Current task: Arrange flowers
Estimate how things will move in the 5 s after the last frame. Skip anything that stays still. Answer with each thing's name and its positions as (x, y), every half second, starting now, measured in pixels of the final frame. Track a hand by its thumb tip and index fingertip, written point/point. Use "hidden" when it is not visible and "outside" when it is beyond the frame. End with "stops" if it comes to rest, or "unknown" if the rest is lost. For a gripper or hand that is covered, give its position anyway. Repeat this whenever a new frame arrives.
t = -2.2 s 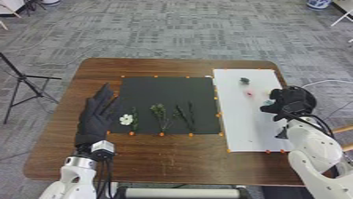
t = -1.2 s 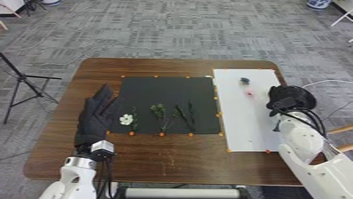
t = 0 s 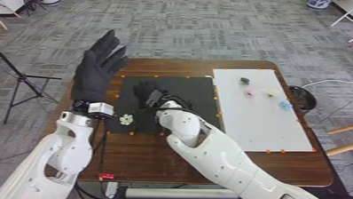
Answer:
pale teal flower head: hidden hidden (124, 107) (127, 106) (126, 104) (127, 104) (129, 105) (132, 104) stops
left hand: (88, 52)/(113, 30) (90, 46)/(116, 23) (93, 43)/(119, 19) (91, 46)/(117, 22) (93, 46)/(119, 22) (97, 44)/(123, 21) (96, 44)/(122, 20) (91, 46)/(117, 22) (88, 49)/(114, 24) (86, 49)/(112, 25) (83, 66)/(104, 44)
right hand: (139, 105)/(135, 94) (136, 103)/(132, 90) (126, 102)/(125, 88) (125, 102)/(127, 94) (122, 99)/(126, 93) (124, 99)/(128, 93) (126, 100)/(129, 94) (129, 99)/(133, 92) (131, 97)/(137, 89) (135, 88)/(142, 79) (205, 71)/(207, 54)

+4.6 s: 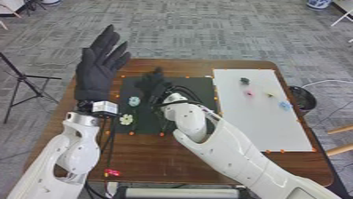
left hand: (86, 49)/(112, 25) (82, 70)/(103, 49) (83, 83)/(102, 64) (82, 84)/(102, 64) (81, 86)/(101, 67) (80, 87)/(100, 67) (80, 87)/(100, 67) (79, 84)/(99, 64) (78, 70)/(98, 51) (83, 57)/(106, 36) (90, 45)/(115, 21)
right hand: (136, 85)/(144, 76) (222, 67)/(223, 48) (291, 78)/(298, 61) (299, 102)/(307, 82) (287, 107)/(293, 89) (281, 110)/(285, 94) (277, 112)/(279, 100) (260, 103)/(259, 94) (199, 86)/(197, 76) (173, 91)/(170, 81) (155, 103)/(152, 91)

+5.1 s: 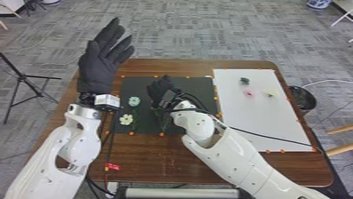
pink flower head: (249, 94) (249, 94) (249, 94) hidden (249, 94) (247, 95) (245, 97) hidden hidden hidden (163, 103)
left hand: (92, 42)/(117, 18) (91, 42)/(116, 19) (89, 45)/(114, 20) (88, 69)/(110, 49) (88, 73)/(109, 54) (88, 73)/(109, 54) (87, 73)/(108, 55) (83, 80)/(104, 62) (78, 88)/(98, 71) (78, 91)/(97, 76) (80, 91)/(99, 76)
right hand: (152, 105)/(148, 93) (153, 104)/(149, 90) (159, 98)/(154, 83) (226, 92)/(228, 70) (252, 101)/(255, 83) (248, 101)/(250, 87) (243, 102)/(246, 90) (228, 102)/(230, 91) (211, 101)/(210, 91) (186, 103)/(184, 93) (161, 108)/(159, 95)

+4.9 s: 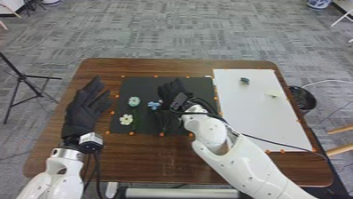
cream flower head: (273, 94) (273, 94) (273, 94) (273, 94) (273, 94) (273, 94) (273, 94) (273, 92) hidden (185, 91) (183, 94)
right hand: (162, 107)/(159, 95) (158, 109)/(159, 96) (159, 108)/(160, 94) (178, 90)/(180, 71) (223, 83)/(229, 63) (278, 88)/(287, 71) (275, 97)/(281, 81) (270, 101)/(274, 88) (248, 96)/(248, 85) (203, 96)/(202, 84) (183, 99)/(180, 86)

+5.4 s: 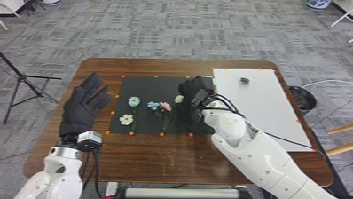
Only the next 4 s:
dark blue-green flower head: (244, 81) (244, 81) hidden hidden hidden hidden (197, 111) stops
left hand: (78, 87)/(96, 72) (78, 87)/(97, 72) (78, 88)/(96, 73) (77, 89)/(96, 74) (78, 90)/(97, 74) (81, 90)/(100, 74) (83, 90)/(101, 74) (84, 90)/(103, 74) (104, 95)/(119, 80)
right hand: (183, 104)/(180, 91) (183, 101)/(186, 85) (199, 99)/(199, 85) (214, 98)/(211, 85) (222, 99)/(218, 88) (201, 110)/(198, 100) (197, 113)/(193, 102) (202, 110)/(196, 94) (245, 107)/(235, 89)

